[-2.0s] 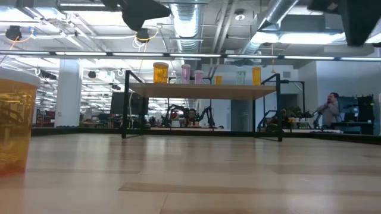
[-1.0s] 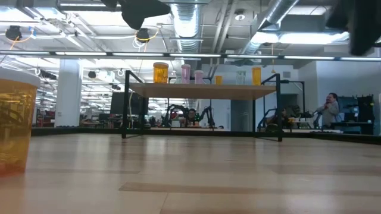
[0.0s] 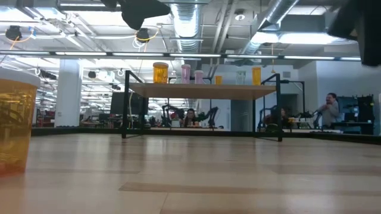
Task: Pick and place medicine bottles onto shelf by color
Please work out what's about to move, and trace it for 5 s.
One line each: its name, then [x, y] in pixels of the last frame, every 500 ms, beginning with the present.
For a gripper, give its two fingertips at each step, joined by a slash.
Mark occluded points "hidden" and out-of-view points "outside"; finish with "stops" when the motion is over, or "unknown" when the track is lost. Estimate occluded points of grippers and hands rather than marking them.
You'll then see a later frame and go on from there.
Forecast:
teal translucent medicine bottle: hidden hidden [380, 124] [375, 111] [329, 78] [256, 52] [220, 56] [222, 64] [220, 71] stops
robot's right gripper: outside/[378, 65] outside outside outside [341, 48]/[325, 59] [247, 34]/[244, 40] [220, 47]/[221, 50] [222, 55]/[225, 58] [219, 63]/[222, 65] stops

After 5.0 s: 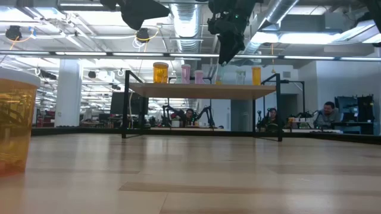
large amber medicine bottle with white cap: [6, 122] [6, 122] [6, 122] [6, 122] [6, 122] [6, 122] [6, 122] [7, 122] [9, 122] [10, 122] [44, 122]
robot's left gripper: [168, 12]/outside [168, 12]/outside [168, 13]/outside [168, 13]/outside [167, 15]/outside [163, 18]/[153, 0] [108, 33]/[73, 9] [48, 116]/outside [46, 97]/outside [63, 89]/outside [73, 86]/outside
robot's right gripper: [220, 64]/[222, 66] [218, 66]/[220, 68] [219, 73]/[221, 75] [219, 74]/[222, 76] [224, 53]/[228, 57] [236, 1]/[236, 10] outside/[258, 6] outside/[258, 5] outside/[256, 8] outside/[255, 10] outside/[254, 11]

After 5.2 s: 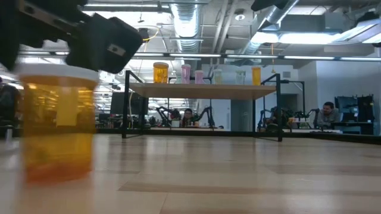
large amber medicine bottle with white cap: [58, 122] [141, 126] [141, 126] [141, 126] [141, 126] [141, 126] [141, 126] [143, 125] [145, 124] [150, 119] [176, 58]
robot's left gripper: [80, 84]/[16, 69] [176, 79]/[160, 73] [191, 64]/[182, 58] outside outside outside outside outside stops
robot's right gripper: outside/[254, 10] [263, 2]/[258, 15] outside/[247, 12] [202, 26]/[201, 38] [162, 52]/[163, 69] [149, 59]/[149, 82] [139, 63]/[141, 88] [149, 105]/[150, 119] [149, 106]/[150, 118] [157, 104]/[157, 114] [178, 47]/[178, 60]

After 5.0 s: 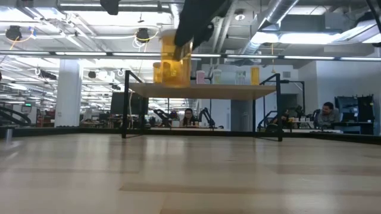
large amber medicine bottle with white cap: [176, 58] [200, 32] [211, 45] [221, 61] [221, 59] [218, 66] [215, 71] stops
robot's right gripper: [178, 47]/[178, 60] [201, 24]/[201, 34] [210, 38]/[212, 44] [220, 54]/[223, 59] [219, 52]/[223, 57] [215, 68]/[219, 73] [213, 67]/[218, 72] [213, 68]/[218, 72] [213, 68]/[218, 72] [213, 67]/[218, 73] [221, 54]/[226, 60]

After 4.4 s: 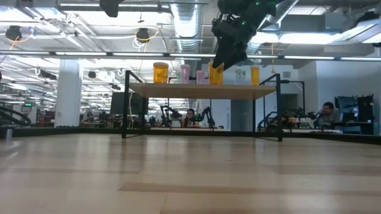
robot's left gripper: outside outside outside outside outside [93, 6]/outside [97, 34]/[90, 25] [99, 43]/[94, 36] [99, 46]/[94, 41] stops
robot's right gripper: [213, 67]/[218, 73] [220, 62]/[224, 68] [235, 24]/[237, 33] outside/[272, 9] outside [321, 10]/[305, 23] [312, 40]/[297, 51] [312, 48]/[298, 58] stops

